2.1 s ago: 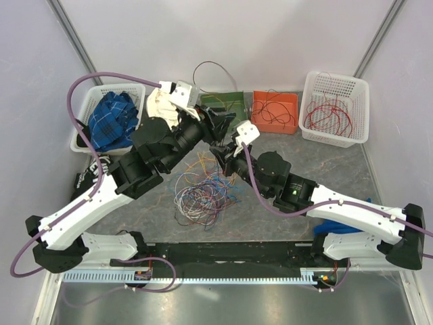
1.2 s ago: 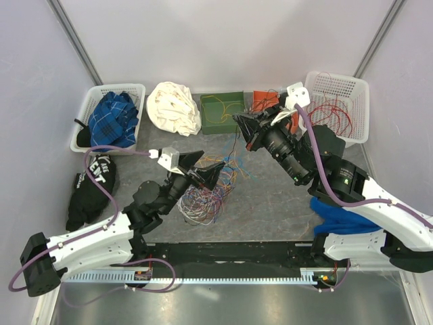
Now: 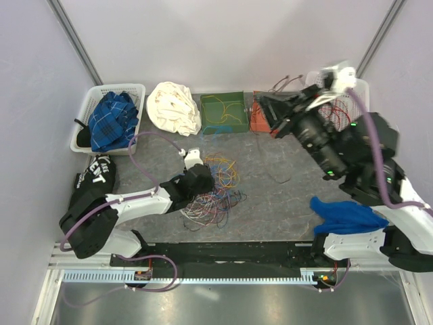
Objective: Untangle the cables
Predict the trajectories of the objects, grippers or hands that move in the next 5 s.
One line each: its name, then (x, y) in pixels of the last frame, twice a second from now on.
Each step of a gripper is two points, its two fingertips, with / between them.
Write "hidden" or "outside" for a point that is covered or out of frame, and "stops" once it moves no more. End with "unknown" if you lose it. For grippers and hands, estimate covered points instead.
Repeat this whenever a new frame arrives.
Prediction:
dark brown cable: (271, 125) (269, 122) (261, 132) (264, 129) (270, 118) (271, 112) stops
robot's left gripper: (205, 180)/(214, 179) (197, 181)/(214, 178) (192, 166)/(210, 162) (198, 174)/(208, 172) (198, 163)/(198, 163) (192, 170)/(192, 170) (190, 175)/(190, 175) stops
robot's right gripper: (256, 93)/(256, 93) (262, 88)/(262, 88) (254, 101)/(254, 101) (255, 111)/(255, 111) (275, 93)/(275, 93) (278, 82)/(278, 82) (271, 73)/(271, 73) (268, 82)/(268, 82) (270, 92)/(270, 92) (260, 87)/(260, 87) (268, 89)/(268, 89)

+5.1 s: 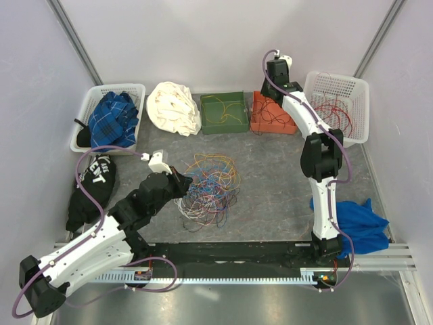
dark brown cable: (268, 114) (269, 122) (271, 125) (271, 123) (271, 122) (272, 124) (273, 126) (269, 113) (269, 112) (271, 112) (273, 110)
robot's left gripper: (191, 178)/(191, 178) (191, 179)/(191, 179) (192, 179)/(192, 179) (193, 181)/(193, 181) (193, 183)/(193, 183) (195, 185)/(195, 185) (196, 187)/(196, 187) (196, 185)/(196, 185) (196, 186)/(196, 186) (195, 186)/(195, 186) (192, 184)/(192, 184)
robot's right gripper: (268, 91)/(268, 91) (262, 91)/(273, 94) (259, 95)/(273, 97) (245, 131)/(258, 128) (254, 139)/(266, 136) (260, 140)/(271, 138) (266, 138)/(266, 138) (263, 102)/(263, 102) (267, 94)/(272, 94) (253, 98)/(267, 98) (230, 142)/(243, 141)

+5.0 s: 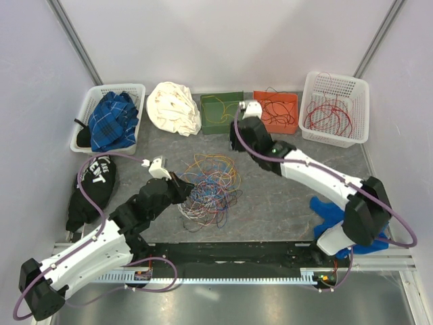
long yellow-orange cable: (216, 171) (212, 169) (211, 168) (209, 169) (208, 168) (211, 168) (215, 169) (219, 170) (221, 171) (210, 168) (200, 166)
short yellow cable: (214, 167) (211, 165) (210, 163) (207, 163) (207, 162) (216, 148) (222, 135) (227, 129) (234, 124) (218, 126) (201, 129)
robot's left gripper: (192, 184)/(193, 184) (185, 173)/(185, 173) (180, 153)/(180, 153) (178, 169)/(178, 169) (177, 173)/(177, 173) (163, 166)/(182, 163) (190, 156)/(207, 169) (203, 150)/(222, 163) (222, 146)/(225, 148) (208, 97)/(208, 97) (218, 93)/(218, 93)
robot's right gripper: (231, 138)/(244, 137) (218, 182)/(230, 177) (217, 169)/(230, 164) (220, 178)/(232, 175) (220, 184)/(220, 184) (216, 144)/(216, 144) (217, 133)/(217, 133) (222, 114)/(222, 114) (229, 118)/(229, 118) (249, 137)/(268, 131) (218, 155)/(236, 146)

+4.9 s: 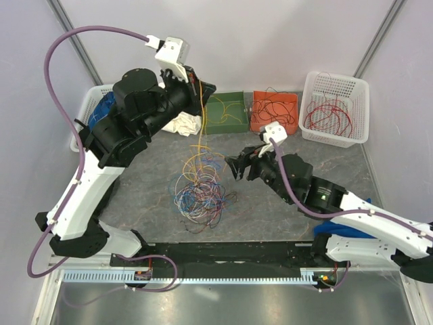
long yellow-orange cable: (202, 166) (197, 165) (217, 157) (255, 149) (259, 151) (247, 152) (249, 159) (254, 174) stops
short yellow cable: (201, 129) (201, 130) (233, 130) (275, 116) (274, 117) (257, 120) (266, 115) (283, 108) (267, 119) (235, 145) (237, 160)
robot's left gripper: (215, 86)/(215, 86) (219, 97)/(219, 97) (197, 115)/(220, 121) (175, 155)/(199, 154) (196, 143)/(211, 156) (229, 149)/(240, 168) (233, 142)/(233, 142) (191, 178)/(202, 175) (190, 133)/(203, 141) (211, 137)/(219, 148) (210, 145)/(221, 152)
robot's right gripper: (227, 157)/(245, 148) (201, 148)/(211, 142) (216, 128)/(216, 128) (268, 86)/(268, 86) (257, 99)/(257, 99) (243, 107)/(243, 107) (243, 108)/(243, 108) (263, 90)/(263, 90) (248, 105)/(248, 105) (232, 137)/(232, 137) (244, 151)/(244, 151)

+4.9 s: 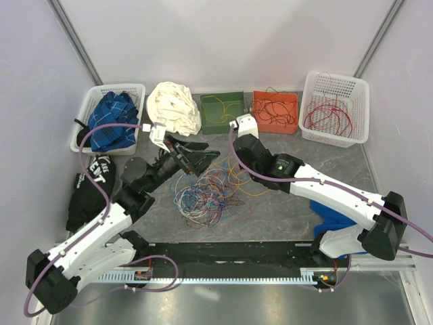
short yellow cable: (237, 160) (237, 160) (238, 160) (239, 161) (239, 162) (239, 162) (239, 162) (241, 149) (245, 112) (241, 86) (227, 77)
robot's left gripper: (208, 144)/(218, 151) (210, 149)/(222, 156) (214, 167)/(219, 168) (210, 163)/(222, 168) (203, 163)/(216, 170) (211, 165)/(221, 174) (215, 167)/(223, 179) (221, 172)/(227, 180) (231, 137)/(231, 137) (244, 76)/(244, 76) (227, 61)/(227, 61)
robot's right gripper: (244, 151)/(244, 151) (242, 152)/(242, 152) (242, 148)/(242, 148) (243, 147)/(243, 147) (244, 146)/(244, 146) (243, 146)/(243, 146) (243, 147)/(243, 147) (243, 147)/(243, 147) (245, 152)/(264, 146) (274, 148)/(300, 146) (285, 155)/(311, 154)

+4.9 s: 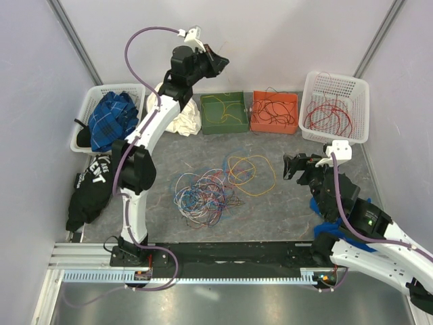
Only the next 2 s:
short yellow cable: (226, 76) (233, 88) (231, 107) (230, 109) (229, 110)
robot's left gripper: (228, 61)/(228, 61) (229, 69)/(229, 69) (225, 99)/(225, 99) (209, 93)/(226, 88) (213, 110)/(234, 107)
robot's right gripper: (285, 155)/(310, 154) (282, 155)/(308, 155) (284, 155)/(309, 155) (286, 155)/(311, 155) (270, 158)/(294, 157)

